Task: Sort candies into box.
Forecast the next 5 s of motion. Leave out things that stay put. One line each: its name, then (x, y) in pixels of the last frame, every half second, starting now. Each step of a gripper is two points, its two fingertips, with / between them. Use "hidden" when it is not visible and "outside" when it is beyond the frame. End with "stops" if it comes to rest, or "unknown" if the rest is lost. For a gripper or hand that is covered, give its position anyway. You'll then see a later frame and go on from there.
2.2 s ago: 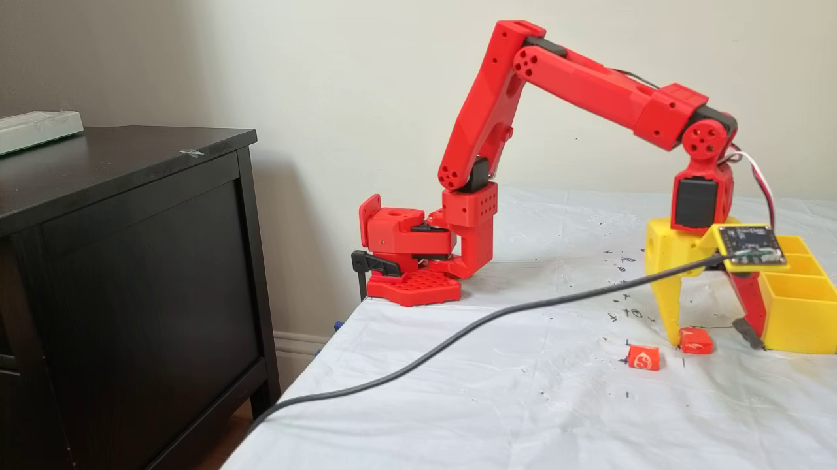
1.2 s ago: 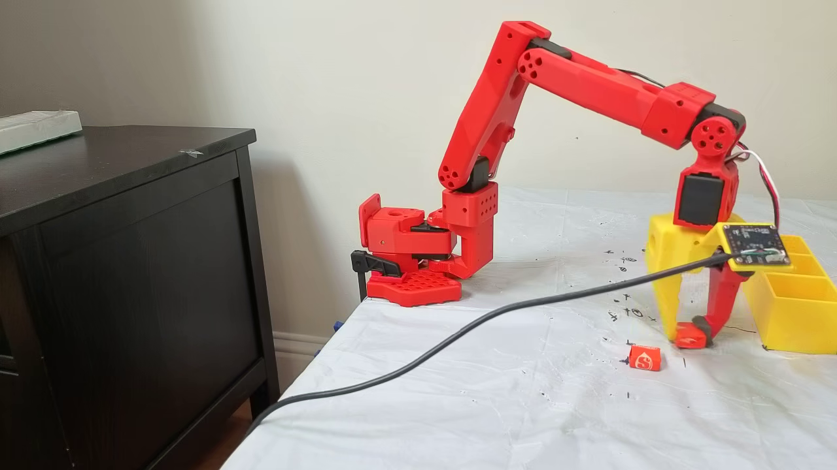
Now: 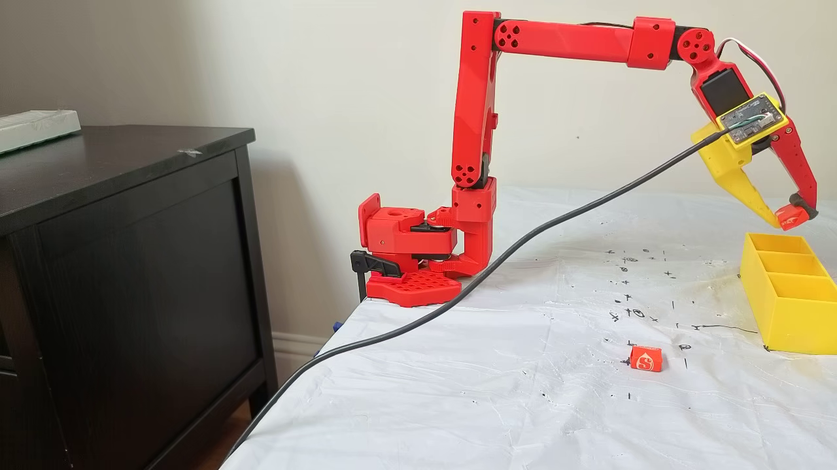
red wrapped candy: (791, 217) (787, 234) hidden hidden hidden hidden hidden hidden hidden hidden hidden
red and yellow gripper: (778, 227)/(812, 215) (776, 244)/(808, 234) (758, 248)/(833, 217) (753, 241)/(810, 215) (718, 232)/(740, 226) (661, 257)/(671, 254) (624, 296)/(660, 294) (605, 328)/(676, 327) (607, 341)/(686, 341) (613, 351)/(697, 352) (615, 362)/(694, 365)

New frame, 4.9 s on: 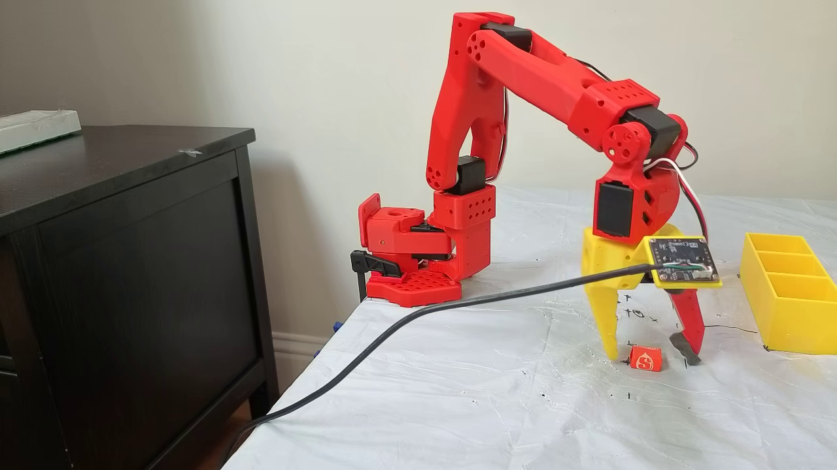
red wrapped candy: (645, 358) (645, 358) (645, 358) (646, 358) (657, 345) (687, 289) (745, 261) (793, 242) (800, 257) (809, 260) hidden
red and yellow gripper: (615, 362)/(694, 364) (617, 366)/(694, 369) (615, 364)/(691, 371) (624, 366)/(687, 372) (641, 354)/(679, 359) (670, 299)/(709, 300) (729, 271)/(768, 268) (779, 253)/(816, 245) (787, 268)/(824, 259) (796, 272)/(831, 262) (800, 272)/(836, 220)

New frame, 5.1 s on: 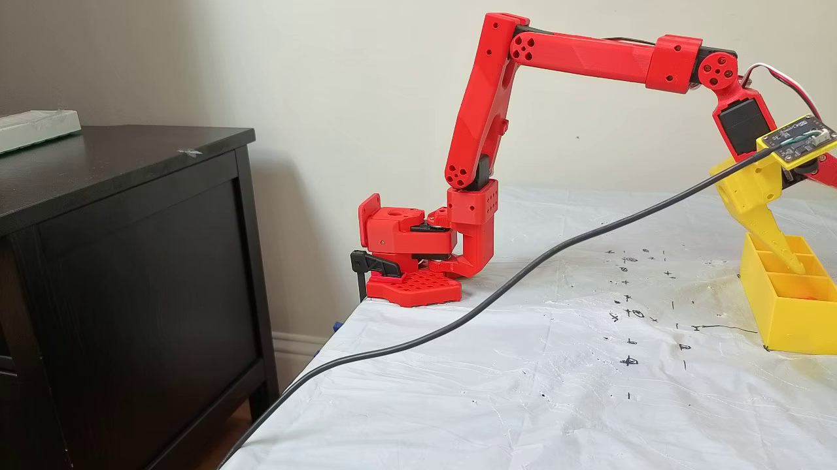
red and yellow gripper: (800, 272)/(836, 209) (800, 270)/(836, 247) (749, 253)/(759, 250) (621, 262)/(629, 258) (573, 280)/(580, 277) (573, 277)/(579, 272) (562, 264)/(567, 258) (542, 257)/(538, 253) stops

